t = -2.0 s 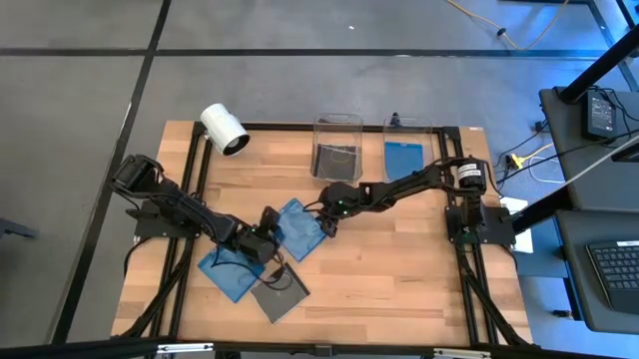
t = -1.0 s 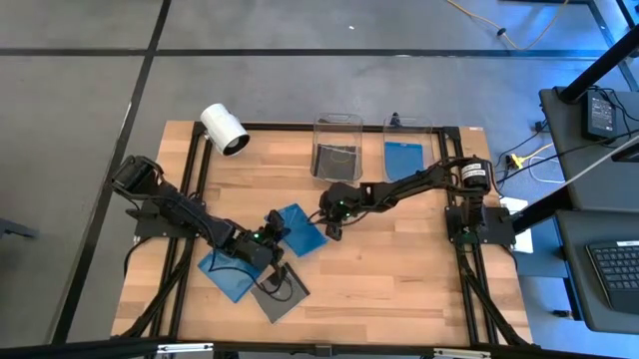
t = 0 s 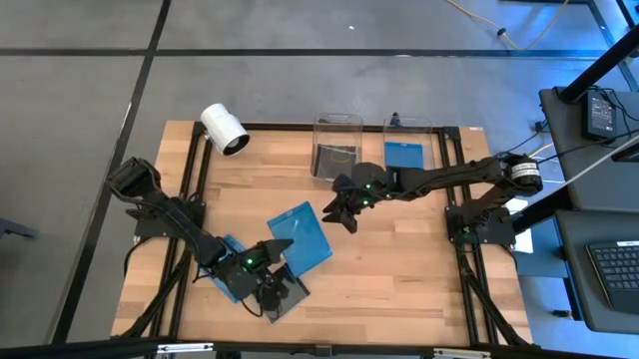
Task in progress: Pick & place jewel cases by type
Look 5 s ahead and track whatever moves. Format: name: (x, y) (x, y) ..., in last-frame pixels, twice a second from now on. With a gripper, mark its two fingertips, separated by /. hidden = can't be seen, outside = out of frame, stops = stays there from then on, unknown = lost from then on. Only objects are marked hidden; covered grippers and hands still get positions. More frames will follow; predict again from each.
blue jewel case: (300, 238) (298, 234) (300, 236) (303, 238) (306, 239) (306, 242) (306, 242) (327, 213) (362, 169) (393, 136) (404, 150)
robot's left gripper: (293, 241)/(293, 241) (292, 238)/(291, 238) (296, 239)/(295, 239) (297, 239)/(297, 239) (297, 240)/(297, 240) (299, 244)/(298, 244) (295, 251)/(294, 252) (280, 251)/(282, 256) (275, 234)/(279, 242) (292, 223)/(295, 231) (298, 221)/(300, 230)
robot's right gripper: (322, 221)/(323, 212) (319, 218)/(323, 205) (323, 231)/(322, 222) (323, 230)/(322, 225) (323, 229)/(323, 226) (323, 230)/(323, 228) (323, 229)/(323, 227) (322, 210)/(322, 208) (345, 171)/(345, 169) (410, 135)/(413, 134) (416, 148)/(419, 147)

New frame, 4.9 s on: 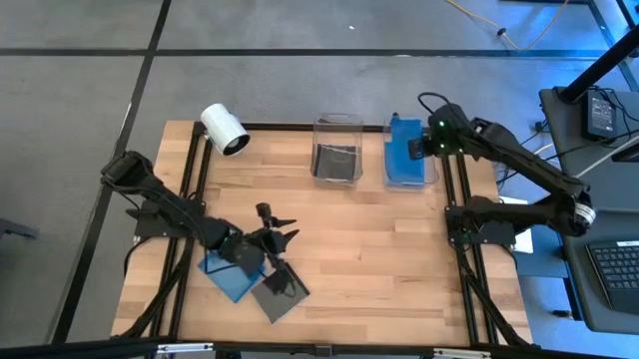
blue jewel case: (405, 149) (399, 157) (400, 160) stops
black jewel case: (280, 292) (280, 292) (280, 292) (280, 292) (280, 292) (280, 292) (279, 292) (280, 291) (291, 287) stops
robot's left gripper: (297, 221)/(299, 229) (299, 224)/(301, 233) (299, 224)/(301, 233) (299, 224)/(300, 233) (300, 236)/(300, 245) (289, 263)/(288, 272) (270, 281)/(269, 290) (252, 294)/(252, 303) (277, 268)/(275, 276) (266, 279)/(263, 288) (263, 291)/(262, 300)
robot's right gripper: (417, 146)/(420, 146) (409, 154)/(412, 153) (410, 154)/(416, 153) (411, 150)/(420, 147) (382, 158)/(388, 152) (352, 223)/(352, 211) (335, 260)/(334, 248) stops

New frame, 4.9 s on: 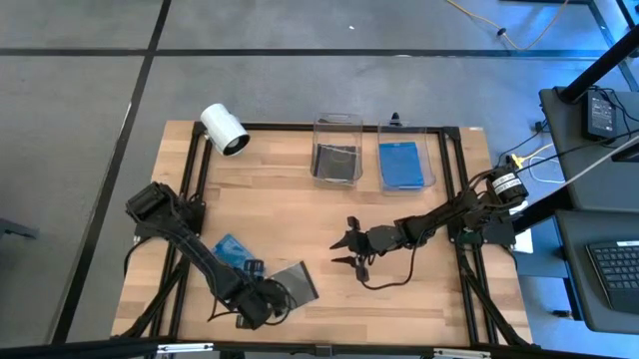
black jewel case: (291, 287) (296, 285) (302, 283) (310, 280) (316, 268) stops
robot's left gripper: (262, 292)/(261, 300) (271, 281)/(270, 290) (277, 276)/(277, 285) (288, 260)/(288, 268) (303, 238)/(303, 246) (299, 226)/(299, 234) (296, 253)/(295, 261) (299, 254)/(297, 264) (296, 257)/(294, 274) (286, 258)/(287, 275) (285, 258)/(287, 273)
robot's right gripper: (331, 261)/(330, 250) (338, 265)/(336, 255) (338, 269)/(336, 259) (342, 269)/(340, 258) stops

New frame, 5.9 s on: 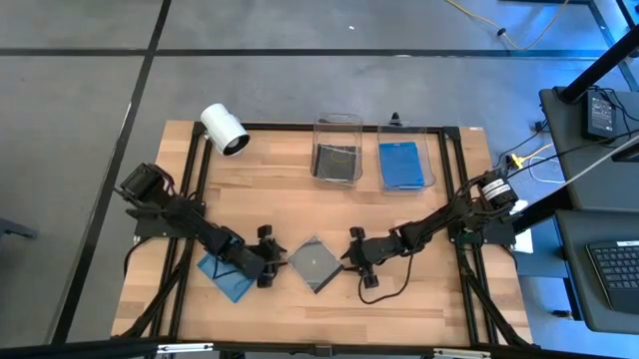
robot's left gripper: (286, 251)/(287, 262) (292, 253)/(292, 263) (293, 254)/(293, 263) (294, 255)/(293, 264) (294, 255)/(294, 264) (297, 254)/(296, 264) stops

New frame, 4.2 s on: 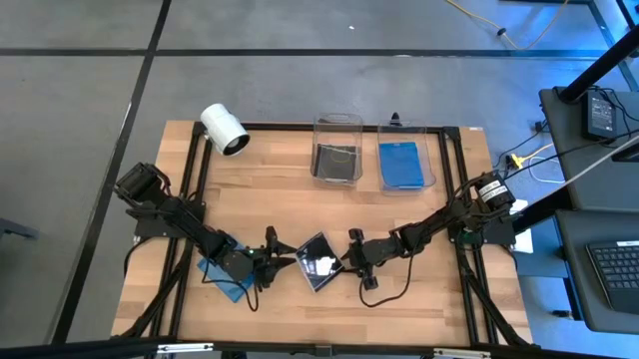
robot's left gripper: (299, 250)/(298, 258) (299, 251)/(298, 260) (299, 252)/(298, 262) (299, 250)/(298, 259) (302, 242)/(302, 253) (300, 256)/(299, 266) (293, 267)/(295, 275) (300, 282)/(302, 288) (301, 283)/(301, 284) (297, 281)/(297, 281) (293, 281)/(293, 281)
robot's right gripper: (341, 270)/(339, 259) (342, 272)/(340, 261) (343, 276)/(341, 266) (344, 276)/(341, 266) (342, 274)/(339, 263) (342, 270)/(339, 259) (339, 248)/(337, 237) (326, 220)/(326, 210) (327, 225)/(326, 215) (333, 244)/(332, 234) (341, 261)/(340, 250)

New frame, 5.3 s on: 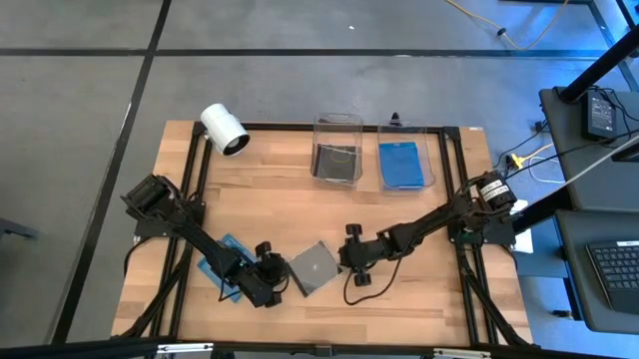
robot's left gripper: (288, 273)/(288, 273) (288, 271)/(288, 271) (291, 266)/(291, 273) (291, 272)/(292, 286) (276, 258)/(278, 271) (284, 257)/(284, 270) (289, 265)/(289, 272) (291, 267)/(291, 275) (293, 267)/(292, 275) (295, 272)/(294, 280) (301, 269)/(300, 277)
robot's right gripper: (345, 266)/(343, 255) (354, 260)/(354, 249) (349, 276)/(349, 264) (346, 280)/(346, 269) stops

